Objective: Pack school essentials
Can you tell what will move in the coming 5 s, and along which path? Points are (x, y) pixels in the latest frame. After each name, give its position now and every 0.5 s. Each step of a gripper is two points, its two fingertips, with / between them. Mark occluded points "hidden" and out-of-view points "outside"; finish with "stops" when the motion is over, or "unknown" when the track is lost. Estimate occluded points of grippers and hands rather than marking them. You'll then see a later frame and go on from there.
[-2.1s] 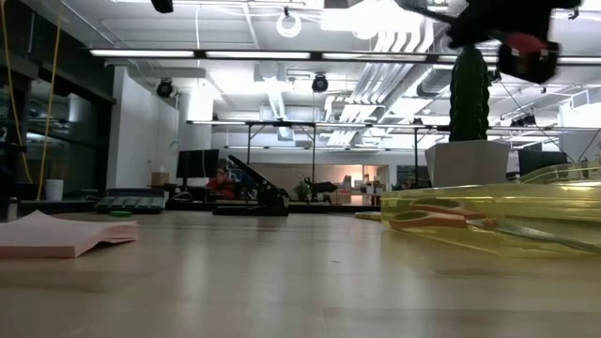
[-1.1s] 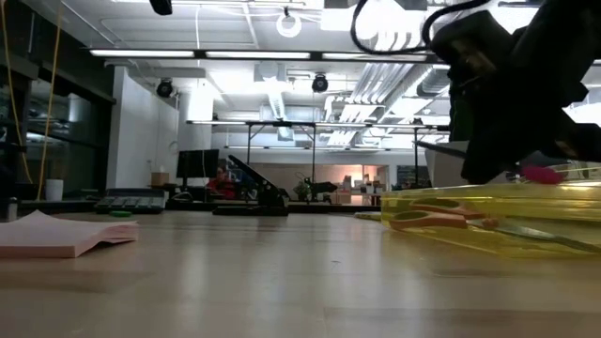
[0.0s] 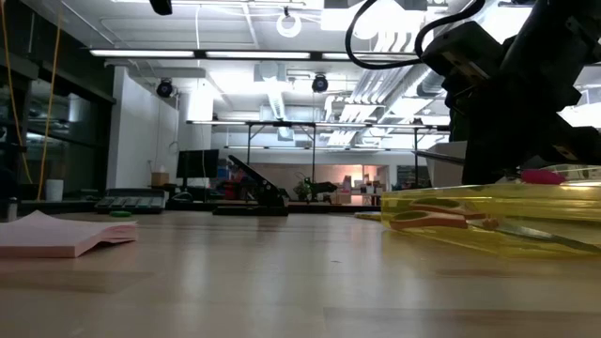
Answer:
pencil with pink eraser cap: (492, 166) (457, 229) stops
robot's right gripper: (470, 185)/(472, 187) (460, 172)/(480, 187) (426, 33)/(430, 54) outside outside outside outside/(386, 12) (370, 142)/(382, 150) (363, 196)/(376, 197) (371, 217)/(386, 218) (371, 222)/(385, 223)

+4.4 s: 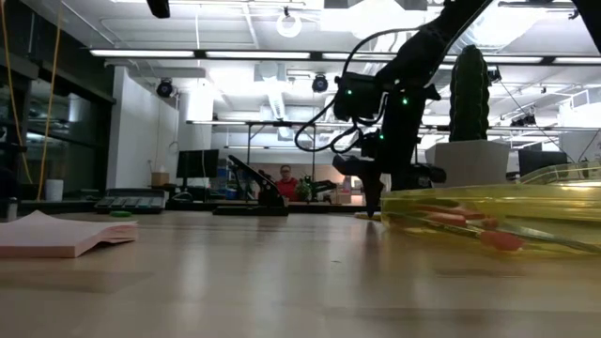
yellow highlighter pen: (378, 217) (380, 218) (381, 219) (382, 220) (385, 221) (384, 205) (368, 127) (352, 49) (346, 14) (352, 21) (490, 131)
robot's right gripper: (372, 216)/(387, 217) (370, 222)/(384, 223) (369, 220)/(382, 221) (368, 215)/(380, 217) (370, 226)/(382, 227) (378, 226)/(380, 226) (350, 169)/(351, 169) (331, 24)/(331, 24) outside outside (458, 146)/(458, 146)

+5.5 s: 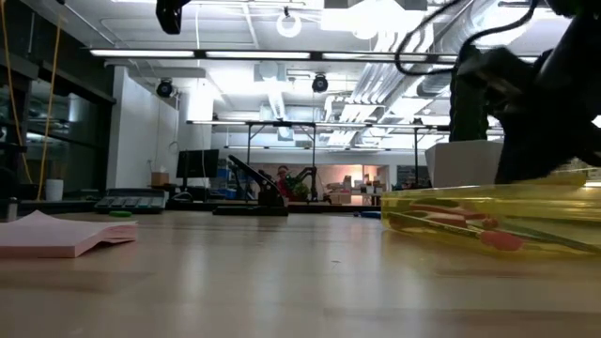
yellow highlighter pen: (535, 186) (529, 214) (521, 225) stops
robot's left gripper: outside outside outside outside outside outside outside outside outside outside (161, 111)/(161, 107)
robot's right gripper: (504, 195)/(504, 195) (494, 200)/(512, 210) (448, 145)/(469, 164) (434, 186)/(435, 186) (435, 196)/(435, 196) (427, 194)/(427, 194) (352, 54)/(352, 54) outside outside outside outside

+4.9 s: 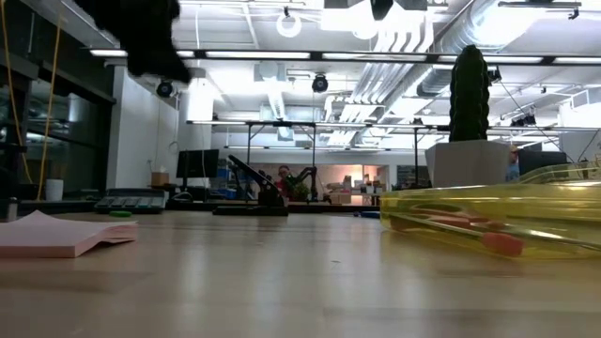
green eraser: (120, 214) (120, 214) (120, 214) (120, 214) (121, 214) (135, 200) (184, 152) hidden hidden hidden hidden
robot's left gripper: (182, 83)/(184, 77) (124, 172)/(114, 173) (135, 191)/(112, 192) (130, 201)/(104, 200) (123, 204)/(105, 203) (118, 197)/(113, 197) (180, 138)/(178, 137) outside outside outside outside

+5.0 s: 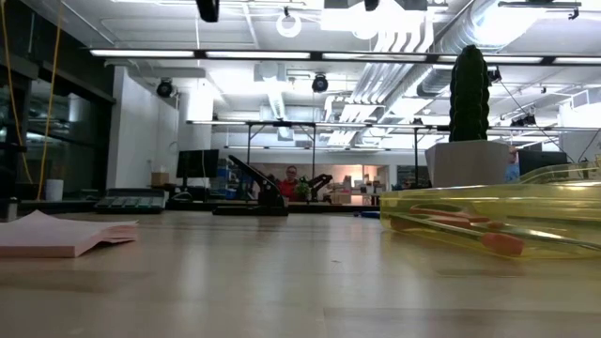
green eraser: hidden hidden hidden hidden hidden hidden hidden hidden (489, 138) (505, 186) (517, 199)
robot's right gripper: outside outside outside outside outside outside outside outside (482, 115)/(482, 115) (510, 182)/(510, 182) (530, 181)/(522, 185)

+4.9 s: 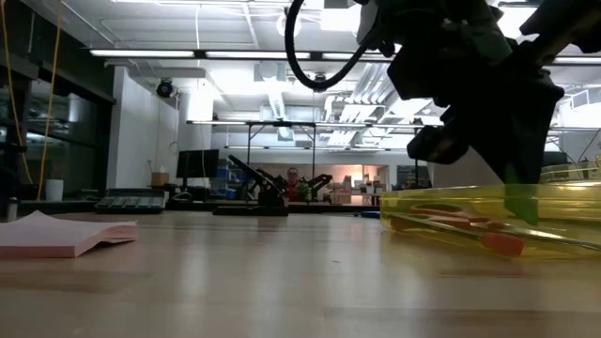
green eraser: (520, 195) (505, 212) (502, 238) stops
robot's right gripper: (530, 182)/(526, 184) (528, 167)/(500, 184) (478, 93)/(460, 114) outside/(389, 16) outside outside outside outside outside outside/(494, 33) outside

